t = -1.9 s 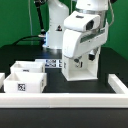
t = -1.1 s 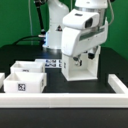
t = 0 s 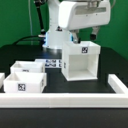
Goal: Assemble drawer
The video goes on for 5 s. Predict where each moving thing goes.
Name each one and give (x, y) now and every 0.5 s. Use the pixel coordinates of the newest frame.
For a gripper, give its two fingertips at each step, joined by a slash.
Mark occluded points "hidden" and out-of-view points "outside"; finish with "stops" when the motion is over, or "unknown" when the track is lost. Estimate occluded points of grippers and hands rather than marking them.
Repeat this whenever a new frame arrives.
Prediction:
white drawer housing: (81, 61) (81, 61) (81, 61) (81, 61) (81, 61) (80, 61) (80, 61) (81, 66) (82, 70) (81, 72) (78, 71)
gripper: (79, 43)/(92, 40) (79, 40)/(95, 38) (80, 40)/(97, 39) (83, 45)/(99, 44) (84, 48)/(98, 46) (90, 47)/(92, 47) (91, 47)/(92, 47) (92, 49)/(92, 49) (95, 54)/(96, 54) (94, 55)/(95, 55) (95, 56)/(97, 56)

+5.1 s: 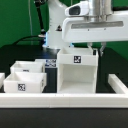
white drawer housing: (78, 71) (82, 70) (84, 70) (89, 70) (94, 71) (102, 74) stops
gripper: (96, 56)/(98, 56) (101, 57)/(102, 57) (101, 57)/(102, 57) (102, 57)/(102, 58) (105, 60)/(106, 60) (114, 64)/(115, 65) (116, 65)/(117, 66) (114, 64)/(119, 66) (97, 45)/(114, 48) (91, 47)/(111, 49) (69, 47)/(91, 46)

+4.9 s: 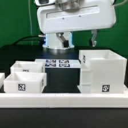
white drawer tray with knob: (25, 83) (25, 83) (25, 83) (25, 83) (25, 83) (25, 83) (25, 83) (24, 83) (22, 83) (22, 81) (23, 80)
gripper: (69, 47)/(91, 46) (65, 48)/(88, 47) (38, 52)/(61, 51) (31, 61)/(54, 60) (30, 64)/(52, 63) (29, 76)/(50, 76) (29, 84)/(50, 84) (30, 85)/(48, 86) (38, 85)/(40, 85) (38, 85)/(39, 85) (40, 80)/(41, 80)

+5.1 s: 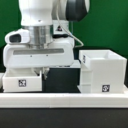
white drawer tray with knob: (23, 80) (28, 80) (32, 81) (40, 82) (45, 83) (56, 83) (59, 85) (65, 85) (68, 85) (74, 85) (75, 85)
gripper: (40, 80)/(41, 80) (40, 78)/(42, 78) (39, 78)/(40, 78) (43, 79)/(44, 79) (41, 79)/(41, 79) (53, 80)/(53, 79) (55, 81)/(55, 81) (60, 82)/(60, 81) (62, 82)/(62, 82) (67, 83)/(67, 83) (67, 83)/(67, 83)

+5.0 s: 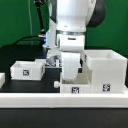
white drawer tray with knob: (75, 85) (74, 85) (74, 85) (72, 85) (74, 85) (74, 85) (74, 85) (74, 84) (68, 84) (70, 84) (72, 83)
gripper: (67, 83)/(67, 83) (66, 83)/(66, 83) (66, 83)/(66, 82) (64, 83)/(64, 82) (66, 83)/(66, 82) (67, 83)/(67, 82) (66, 83)/(66, 82) (65, 83)/(65, 82) (61, 83)/(61, 83) (62, 83)/(62, 83) (62, 83)/(62, 83)

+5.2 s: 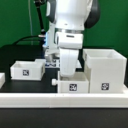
white drawer tray with knob: (73, 83) (74, 84) (73, 84) (72, 84) (74, 84) (73, 84) (76, 84) stops
gripper: (64, 82)/(64, 82) (66, 82)/(66, 82) (65, 82)/(65, 82) (65, 82)/(65, 81) (67, 82)/(67, 81) (65, 82)/(65, 81) (68, 82)/(68, 81) (69, 82)/(69, 81) (67, 83)/(66, 81) (70, 78)/(69, 71) (50, 73)/(49, 65)

